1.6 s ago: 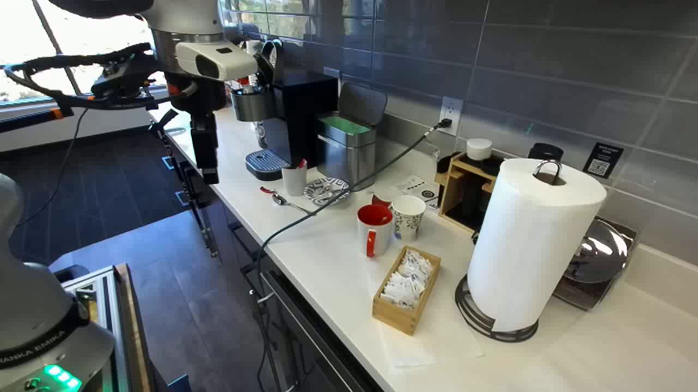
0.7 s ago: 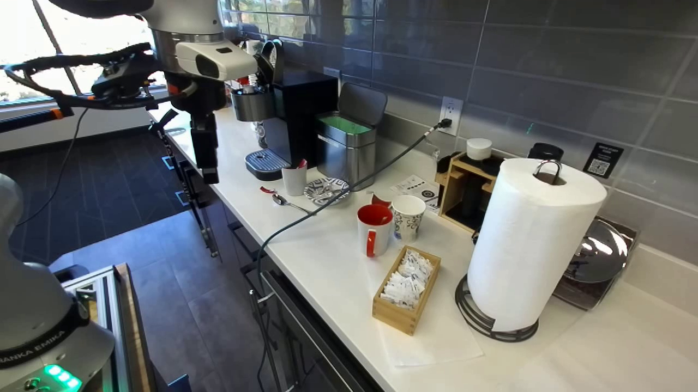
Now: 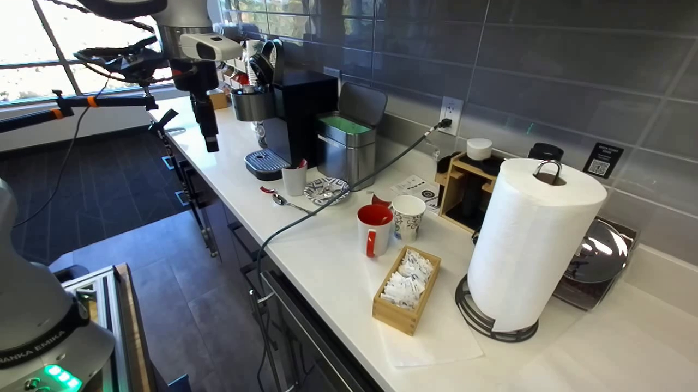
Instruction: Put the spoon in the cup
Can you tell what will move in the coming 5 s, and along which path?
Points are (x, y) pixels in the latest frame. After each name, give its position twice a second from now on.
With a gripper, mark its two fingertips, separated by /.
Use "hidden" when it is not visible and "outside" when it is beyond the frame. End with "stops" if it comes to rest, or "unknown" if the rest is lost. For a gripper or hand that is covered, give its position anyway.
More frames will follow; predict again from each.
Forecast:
gripper: (214, 152)/(207, 137) (232, 151)/(209, 142) (252, 158)/(222, 151) (252, 157)/(222, 150) (262, 144)/(230, 149) (290, 151)/(261, 162) (297, 178)/(272, 189) (298, 179)/(273, 190) (289, 197)/(265, 207) (288, 196)/(266, 209) (294, 197)/(276, 208)

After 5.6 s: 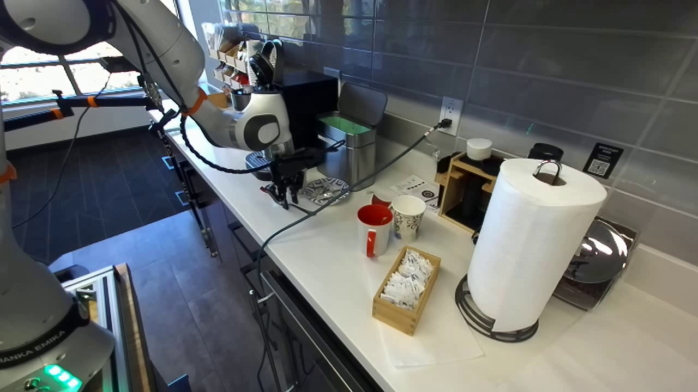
metal spoon: (292, 206) (292, 207) (286, 200) (290, 179) (311, 181) (326, 181) (340, 178) (356, 181) (370, 191) (372, 194) (375, 206)
gripper: (295, 202)/(286, 208) (291, 206)/(289, 207) (278, 199)/(276, 200) (284, 168)/(281, 169) (314, 171)/(311, 171) (320, 170)/(317, 171) (345, 165)/(342, 166) (361, 165)/(358, 165) (377, 175)/(374, 175) (377, 175)/(374, 174) (386, 185)/(383, 184)

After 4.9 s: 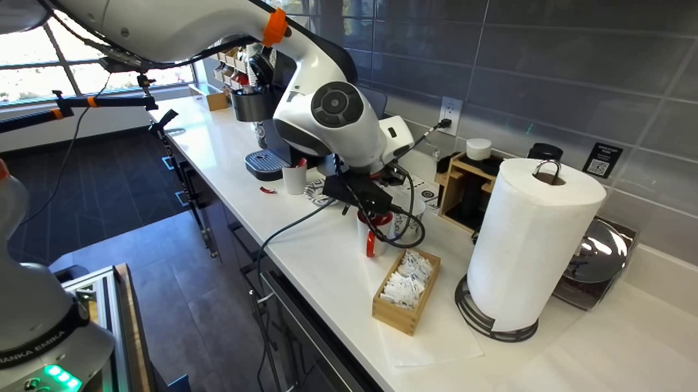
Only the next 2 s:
gripper: (385, 184)/(382, 183) (383, 195)/(380, 194) (384, 210)/(381, 209) (389, 213)/(376, 207) (400, 195)/(369, 187)

